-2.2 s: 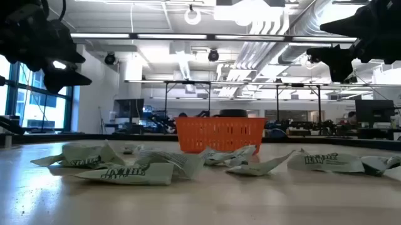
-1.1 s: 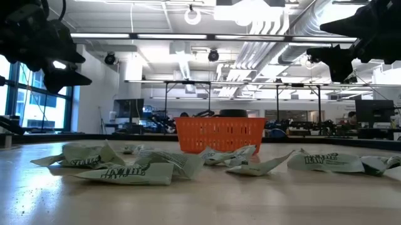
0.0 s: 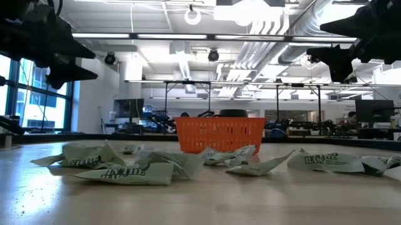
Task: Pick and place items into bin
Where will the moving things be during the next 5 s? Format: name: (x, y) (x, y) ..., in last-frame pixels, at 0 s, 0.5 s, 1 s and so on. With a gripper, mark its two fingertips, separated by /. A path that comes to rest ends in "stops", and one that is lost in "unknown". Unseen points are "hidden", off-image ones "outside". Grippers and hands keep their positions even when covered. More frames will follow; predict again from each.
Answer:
pale green sweetener packet: (325, 162) (325, 162) (325, 162) (325, 162) (325, 162) (325, 162) (325, 162) (325, 162) (325, 162) (301, 144) (271, 120)
robot's left gripper: (98, 79)/(96, 57) (96, 80)/(96, 54) (106, 53)/(104, 20) (106, 51)/(105, 18) (109, 48)/(107, 15) (107, 56)/(108, 24) (106, 54)/(103, 27) (103, 78)/(102, 57) (104, 80)/(104, 60) stops
robot's right gripper: (320, 29)/(307, 51) (320, 29)/(307, 51) (306, 45)/(305, 63) (318, 8)/(310, 34) (289, 22)/(291, 52) (288, 49)/(299, 72) (345, 101)/(338, 108) (340, 135)/(316, 129) (309, 155)/(302, 146) (322, 174)/(313, 166) (291, 149)/(292, 148)

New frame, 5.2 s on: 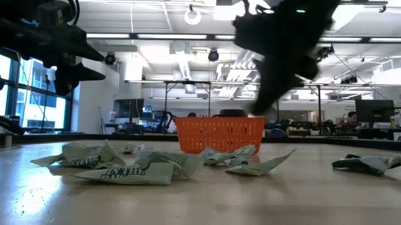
pale green sweetener packet: (132, 149) (132, 149) (132, 149) (132, 149) (132, 149) (132, 149) (130, 149) (130, 137) (209, 89) hidden hidden
robot's left gripper: (105, 80)/(105, 60) (107, 81)/(109, 63) (97, 91)/(98, 71) (103, 108)/(88, 99) (138, 131)/(117, 135) (140, 138)/(114, 142) (135, 150)/(118, 154) (121, 138)/(118, 139) (206, 92)/(204, 93) (199, 99)/(193, 100) (136, 132)/(136, 129)
robot's right gripper: (256, 115)/(256, 114) (200, 110)/(203, 111) (203, 92)/(212, 92) (269, 85)/(269, 81) (313, 71)/(305, 64) (362, 85)/(346, 74) (360, 88)/(346, 77) (353, 87)/(342, 74) (347, 84)/(339, 71) (355, 94)/(346, 79) (373, 123)/(362, 107)

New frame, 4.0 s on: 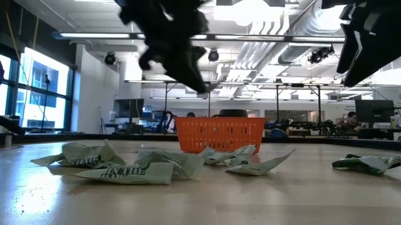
pale green sweetener packet: (148, 150) (148, 150) (148, 150) (148, 148) (147, 138) (147, 132) hidden hidden hidden hidden hidden
pale green sweetener packet: (79, 149) (79, 149) (79, 149) (79, 149) (79, 149) (79, 149) (79, 149) (79, 149) (82, 149) (90, 149) (122, 135)
robot's left gripper: (206, 92)/(204, 93) (199, 99)/(193, 100) (136, 132)/(136, 129) (151, 143)/(158, 144) (148, 153)/(150, 155) (175, 99)/(175, 98) (215, 99)/(211, 102) (117, 75)/(90, 63) (84, 132)/(61, 128) (92, 148)/(75, 151) (104, 153)/(100, 155)
robot's right gripper: (347, 84)/(339, 71) (355, 94)/(346, 79) (373, 123)/(362, 107) (358, 117)/(354, 105) (356, 118)/(352, 105) (347, 97)/(347, 90) (332, 92)/(333, 88) (328, 91)/(326, 84) stops

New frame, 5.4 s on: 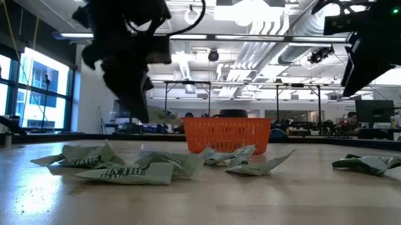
pale green sweetener packet: (160, 116) (200, 90) hidden hidden hidden hidden hidden hidden hidden hidden hidden
pale green sweetener packet: (91, 154) (91, 154) (91, 154) (91, 154) (91, 154) (83, 154) (63, 154) (110, 125) (174, 88) (225, 58) hidden
pale green sweetener packet: (100, 156) (100, 156) (100, 156) (100, 156) (100, 156) (100, 155) (100, 153) (99, 151) (97, 149) stops
pale green sweetener packet: (67, 161) (67, 161) (67, 161) (67, 161) (67, 161) (74, 160) (92, 157) (96, 157) stops
robot's left gripper: (147, 122)/(146, 121) (198, 79)/(198, 79) (202, 103)/(201, 102) (101, 95)/(102, 86) (93, 114)/(112, 110) (70, 129)/(91, 130) (60, 159)/(82, 165) (78, 158)/(80, 159) (187, 70)/(189, 69) (226, 68)/(229, 65) (150, 60)/(147, 50)
robot's right gripper: (346, 95)/(343, 86) (341, 92)/(341, 82) (344, 94)/(344, 85) (344, 101)/(345, 91) (338, 109)/(342, 101) (322, 87)/(329, 84) (314, 57)/(320, 55) (319, 56)/(321, 53) (335, 43)/(337, 42) (344, 44)/(343, 43) (353, 72)/(349, 69)

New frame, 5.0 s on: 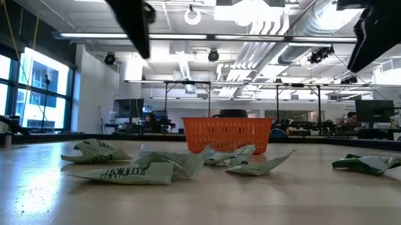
pale green sweetener packet: (95, 148) (91, 149) (87, 150) (106, 130) (127, 109) hidden hidden hidden hidden hidden hidden
pale green sweetener packet: (97, 157) (90, 158) (83, 158) stops
dark green and white packet: (369, 164) (369, 164) (369, 164) (369, 164) (369, 164) (369, 164) (369, 164) (369, 164) (365, 164) (309, 102) hidden
robot's left gripper: (150, 60)/(147, 50) (85, 123)/(98, 119) (86, 155)/(103, 158) (103, 158)/(104, 158) (207, 80)/(208, 79) (234, 89)/(237, 88) (202, 68)/(212, 55) (145, 44)/(155, 27) (148, 44)/(156, 28) (142, 46)/(149, 29) (138, 40)/(147, 26)
robot's right gripper: (353, 72)/(349, 69) (337, 72)/(332, 71) (340, 72)/(338, 74) (340, 72)/(339, 74) (342, 75)/(340, 75) (344, 75)/(339, 75) (391, 84)/(337, 91) (362, 134)/(346, 137) (358, 178)/(359, 169) (333, 119)/(333, 119) (233, 79)/(232, 82)

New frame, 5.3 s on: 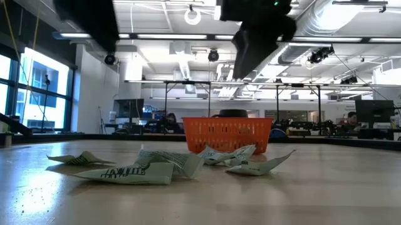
pale green sweetener packet: (80, 159) (82, 158) (84, 158) (108, 146) (162, 105) (231, 115) hidden hidden hidden hidden hidden
robot's left gripper: (113, 52)/(117, 39) (92, 120)/(72, 115) (91, 148)/(48, 154) (115, 164)/(105, 166) (187, 89)/(186, 89) (226, 92)/(232, 89) (191, 79)/(200, 71) (140, 36)/(146, 24) (143, 38)/(151, 27) (146, 38)/(154, 27) (141, 41)/(149, 32)
robot's right gripper: (239, 78)/(234, 78) (292, 51)/(279, 51) (333, 82)/(313, 76) (334, 75)/(319, 68) (325, 37)/(326, 36) (323, 40)/(324, 38) (319, 80)/(323, 81) (282, 117)/(272, 111) (265, 140)/(253, 136) (254, 152)/(243, 148) (263, 153)/(262, 153)

